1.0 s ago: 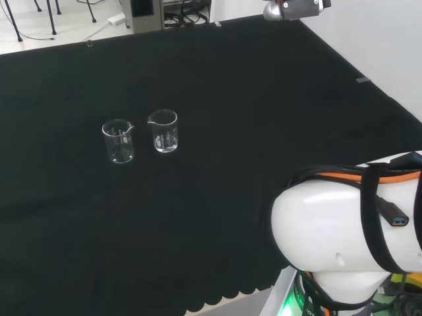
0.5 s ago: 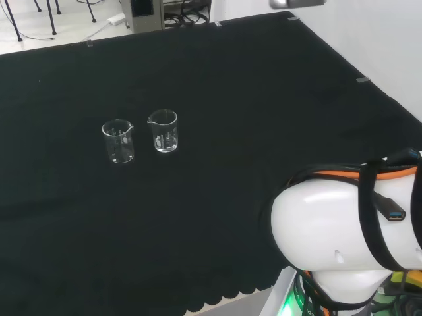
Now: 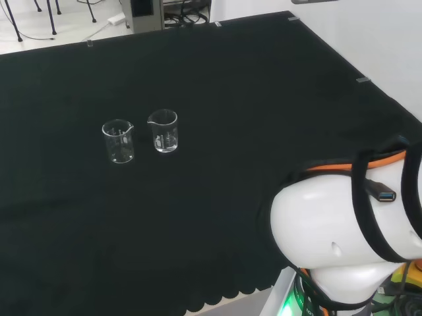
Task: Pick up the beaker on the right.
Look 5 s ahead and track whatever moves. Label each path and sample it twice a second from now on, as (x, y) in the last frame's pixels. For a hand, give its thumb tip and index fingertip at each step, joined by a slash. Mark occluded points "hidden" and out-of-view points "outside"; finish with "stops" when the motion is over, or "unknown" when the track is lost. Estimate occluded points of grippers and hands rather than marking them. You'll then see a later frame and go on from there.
white robot hand: outside outside (218, 41)/(229, 7) (211, 55)/(219, 23) (206, 67)/(212, 36) (195, 83)/(197, 53) (186, 103)/(184, 75) (182, 112)/(179, 83) (179, 118)/(175, 88) (177, 122)/(172, 90) (175, 126)/(169, 93)

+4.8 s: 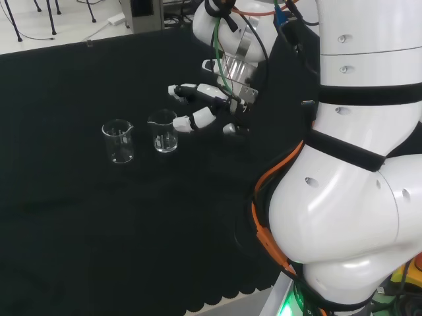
glass beaker with clear liquid: (164, 131) (164, 131) (164, 131) (164, 131) (164, 131) (164, 131) (164, 131) (164, 131) (164, 132) (165, 132) (169, 122)
white robot hand: (176, 124)/(171, 90) (173, 130)/(167, 98) (169, 132)/(163, 101) (165, 133)/(159, 104) (163, 134)/(157, 104) (161, 136)/(156, 105) (159, 136)/(154, 106) (156, 135)/(151, 106) (153, 136)/(150, 113) (151, 136)/(151, 119) (155, 126)/(156, 110)

